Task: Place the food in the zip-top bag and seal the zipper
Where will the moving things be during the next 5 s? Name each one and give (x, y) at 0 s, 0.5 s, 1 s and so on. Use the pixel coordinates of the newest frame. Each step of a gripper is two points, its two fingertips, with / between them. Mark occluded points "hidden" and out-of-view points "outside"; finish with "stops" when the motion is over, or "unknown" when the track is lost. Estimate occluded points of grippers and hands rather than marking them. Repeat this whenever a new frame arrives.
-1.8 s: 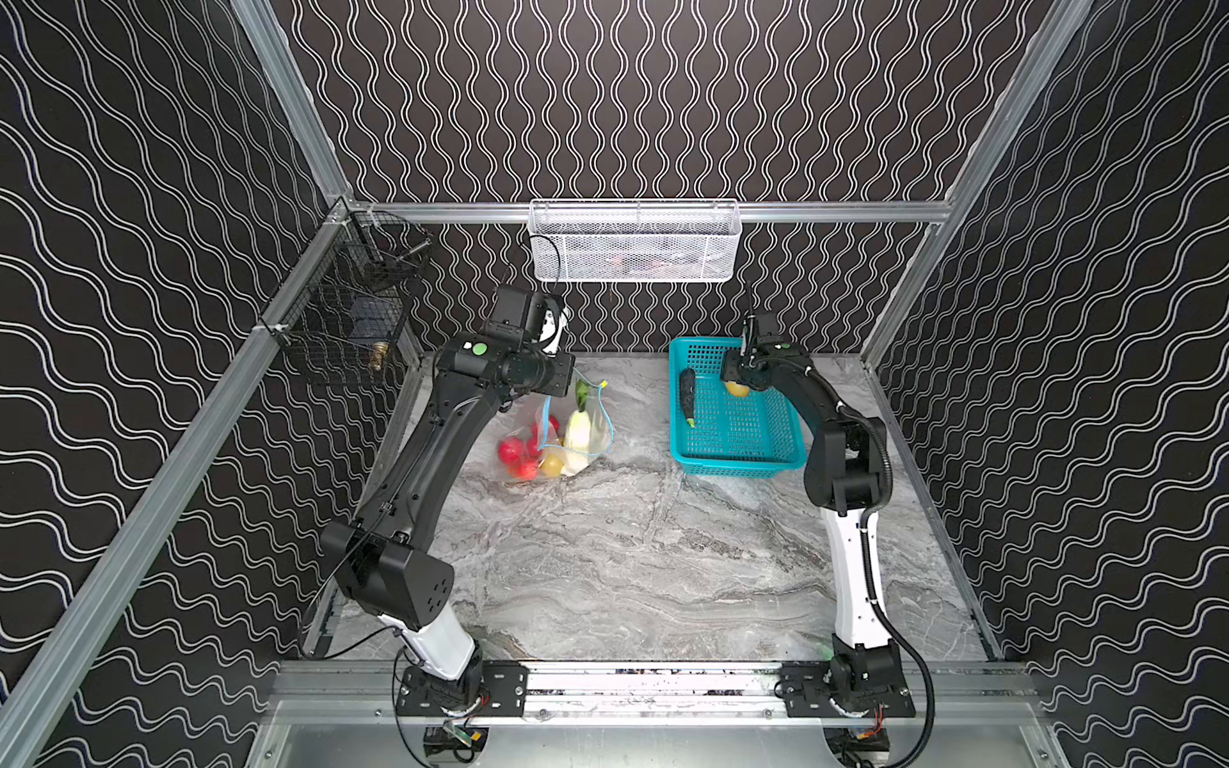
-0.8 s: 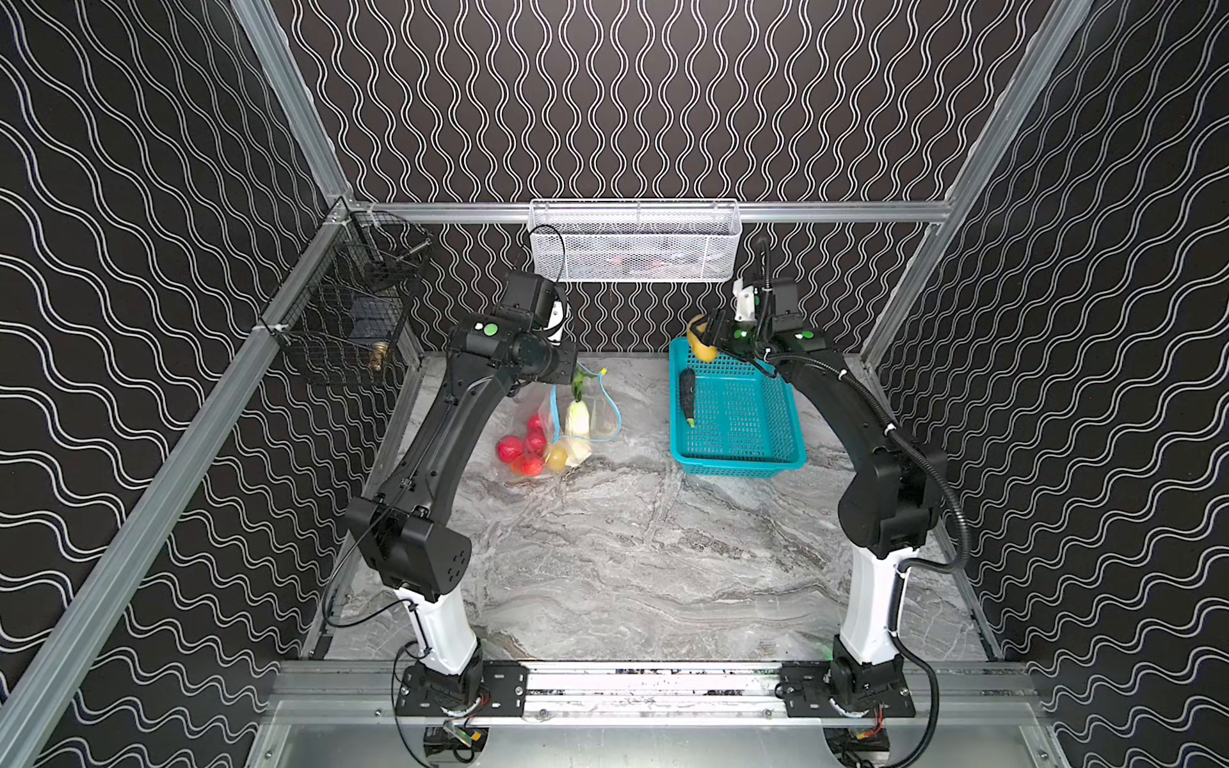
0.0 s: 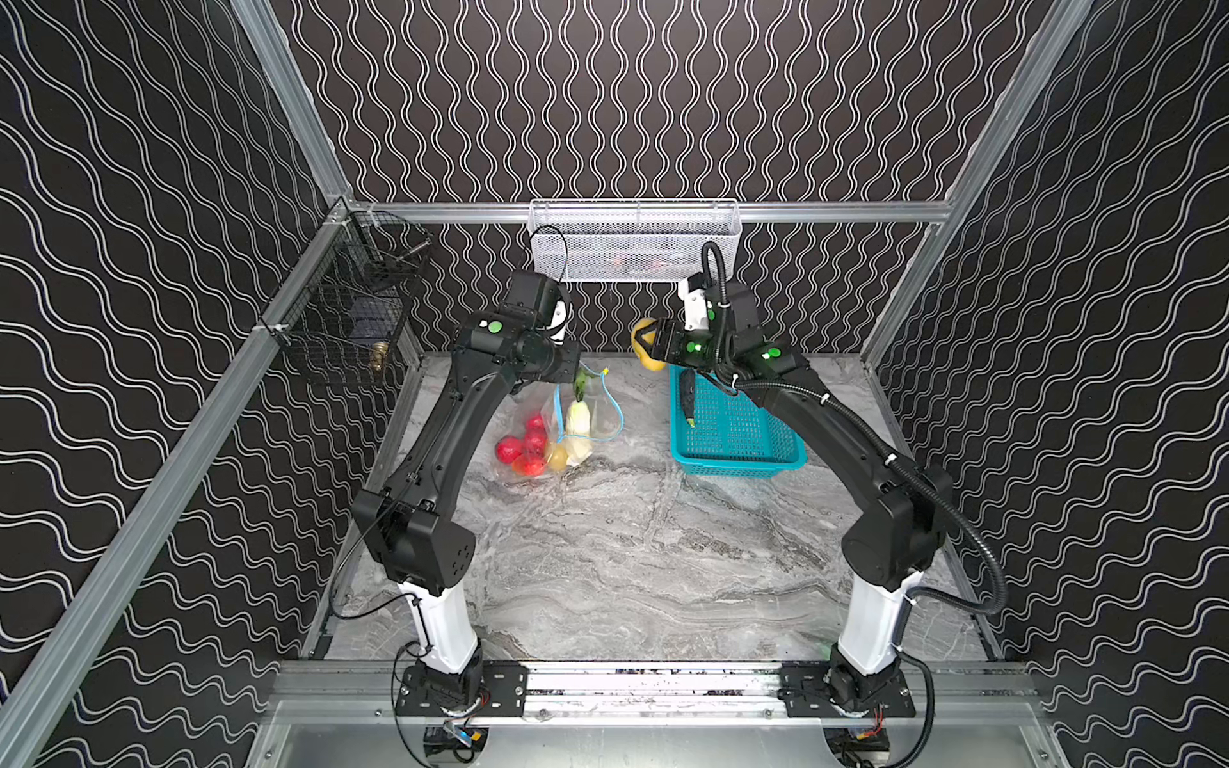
yellow potato: (649, 344) (624, 354) (599, 365) (587, 390) (584, 420) (579, 434) (577, 434) (577, 438) (575, 445) stops
right gripper: (639, 332)/(647, 355) (614, 344)/(623, 366) (590, 355)/(599, 376) (578, 364)/(587, 390) (574, 367)/(582, 399) (580, 363)/(589, 394) (594, 360)/(605, 389) (628, 353)/(638, 378) (658, 352)/(668, 374) (679, 359)/(691, 377) (687, 367)/(701, 380)

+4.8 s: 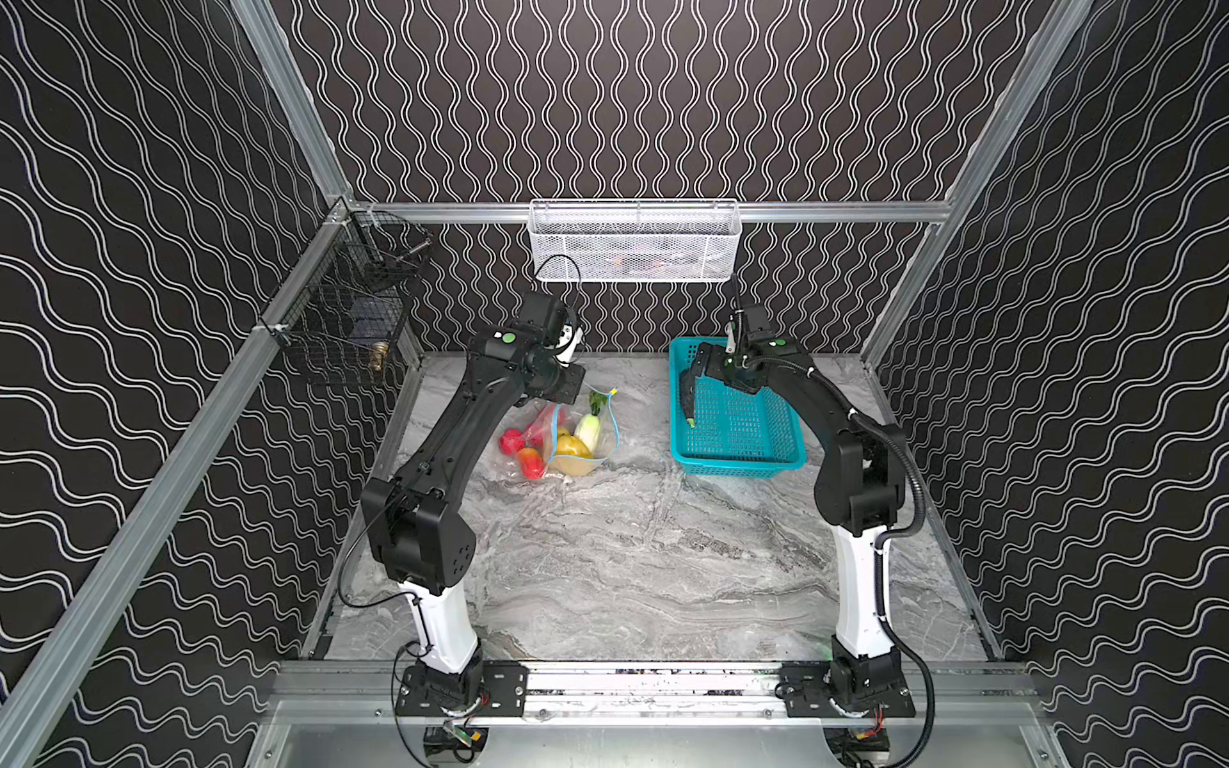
dark purple eggplant: (688, 396) (688, 396) (688, 396) (688, 396) (689, 393) (696, 389) (703, 385) (705, 381) (706, 377) (688, 377) (664, 379)
right gripper: (688, 365)/(701, 378) (686, 371)/(701, 382) (684, 376)/(699, 384) (682, 381)/(698, 387) (683, 381)/(697, 385) (690, 376)/(704, 381) (697, 372)/(711, 377) (701, 365)/(713, 373) (702, 358)/(714, 369) (683, 356)/(695, 369) (659, 354)/(671, 370)

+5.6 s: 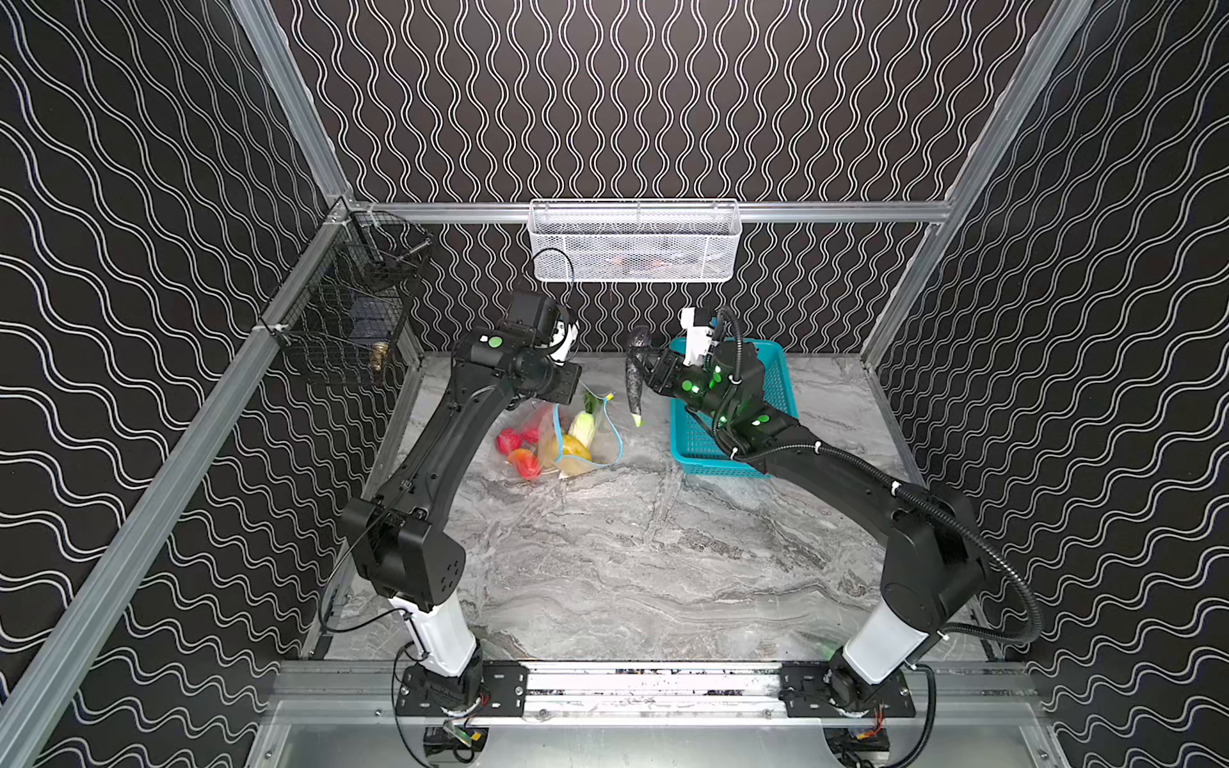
yellow potato: (572, 451) (572, 449) (570, 444) (570, 444) (570, 442) (568, 439) (559, 439) (552, 438) stops
dark purple eggplant: (636, 380) (605, 388) (590, 398) (582, 407) (576, 409) (572, 410) (579, 410) (584, 413) (589, 421) (594, 427) (596, 429)
right gripper: (630, 351)/(641, 371) (597, 363)/(609, 384) (582, 378)/(593, 398) (574, 389)/(585, 409) (563, 393)/(574, 414) (553, 393)/(563, 419) (565, 387)/(573, 417) (586, 373)/(594, 401) (608, 352)/(617, 376) (625, 361)/(636, 381) (631, 376)/(641, 391)

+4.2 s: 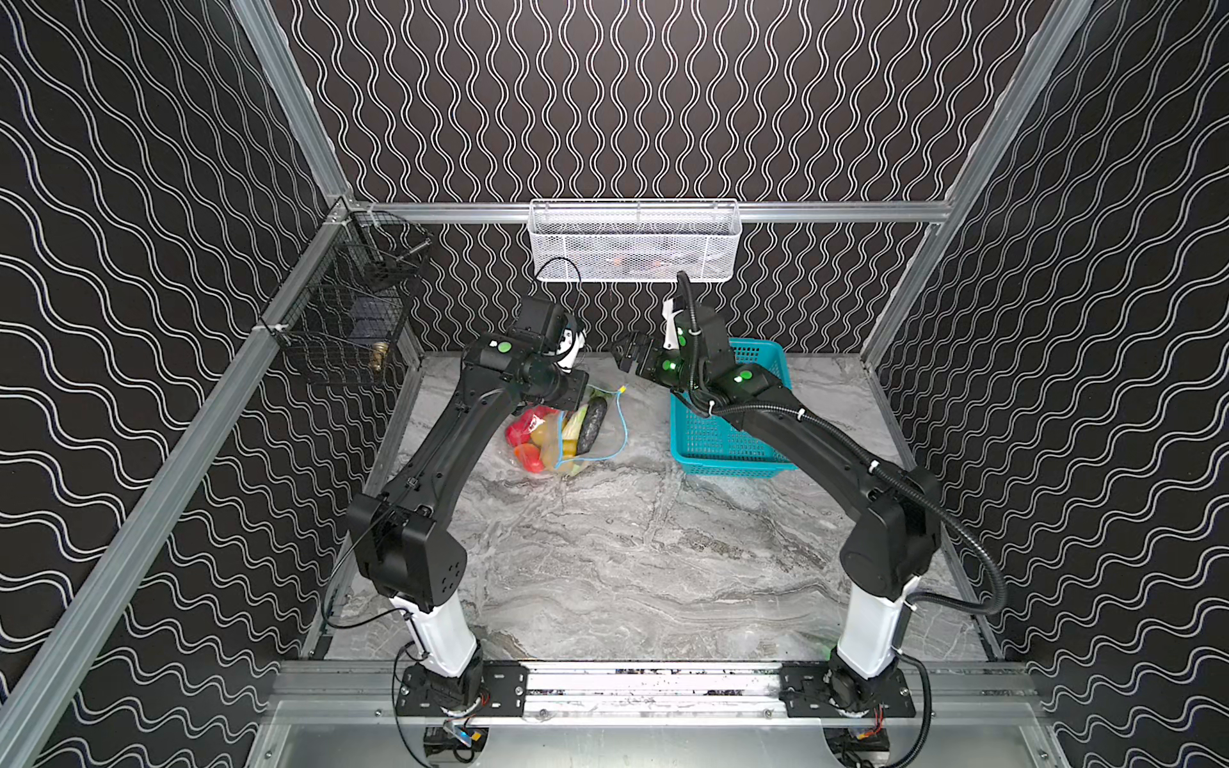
clear zip-top bag with blue zipper: (565, 428) (565, 432) (566, 434) (567, 434) (568, 434) (566, 430) (560, 422) (562, 412) (574, 399) (590, 394) (593, 396)
yellow potato: (547, 434) (547, 434) (547, 434) (547, 433) (547, 432) (546, 431) (544, 428) (546, 423) (563, 411) (582, 409) (585, 411)
dark purple eggplant: (592, 424) (595, 428) (597, 430) (597, 429) (597, 429) (593, 423) (586, 413) (581, 404) (590, 392) (597, 388) (604, 395)
left gripper: (559, 411)/(563, 411) (561, 413)/(565, 413) (566, 413)/(570, 413) (568, 412)/(572, 412) (569, 411)/(573, 411) (568, 406)/(573, 406) (537, 387)/(546, 385) (513, 374)/(527, 365) (520, 359)/(538, 342) (513, 346)/(534, 328) (522, 362)/(543, 344)
right gripper: (614, 348)/(624, 371) (632, 371)/(643, 388) (630, 380)/(639, 394) (627, 385)/(635, 395) (624, 389)/(631, 397) (618, 381)/(623, 387) (605, 361)/(609, 366) (597, 347)/(601, 351) (595, 328)/(599, 332) stops

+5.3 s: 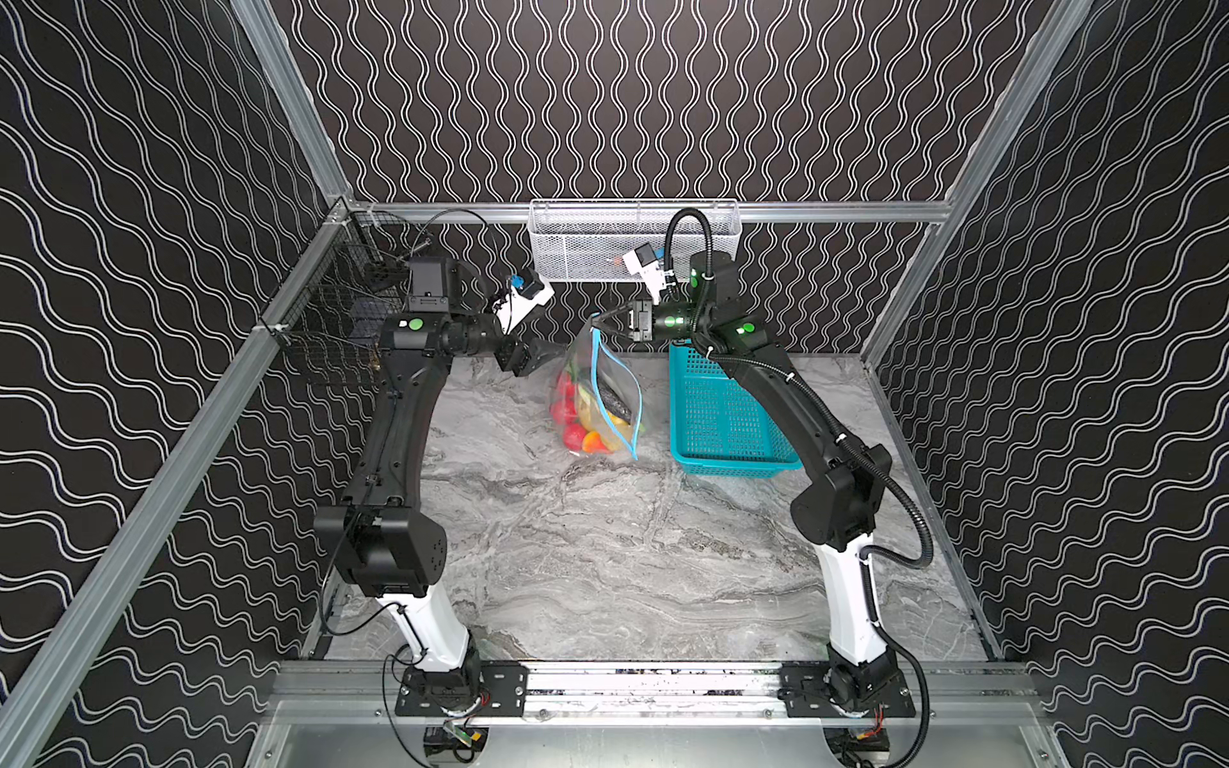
clear zip-top bag with blue zipper: (595, 397) (592, 409) (592, 413) (591, 415) (590, 417) stops
yellow potato: (588, 413) (582, 424) (582, 430) (582, 433) (582, 436) (582, 436) (565, 442) stops
dark purple eggplant: (609, 399) (609, 411) (609, 415) (609, 418) (609, 420) (607, 420) (595, 420) stops
left gripper: (528, 372)/(549, 353) (543, 390)/(570, 367) (559, 397)/(586, 378) (563, 394)/(589, 376) (566, 390)/(591, 375) (578, 388)/(599, 374) (588, 371)/(593, 365) stops
right gripper: (590, 323)/(592, 328) (590, 338)/(592, 342) (588, 342)/(590, 346) (589, 345)/(590, 349) (589, 347)/(591, 353) (590, 349)/(592, 355) (590, 351)/(592, 357) (592, 353)/(593, 359) (590, 344)/(595, 356) (592, 337)/(596, 353) (592, 333)/(596, 349)

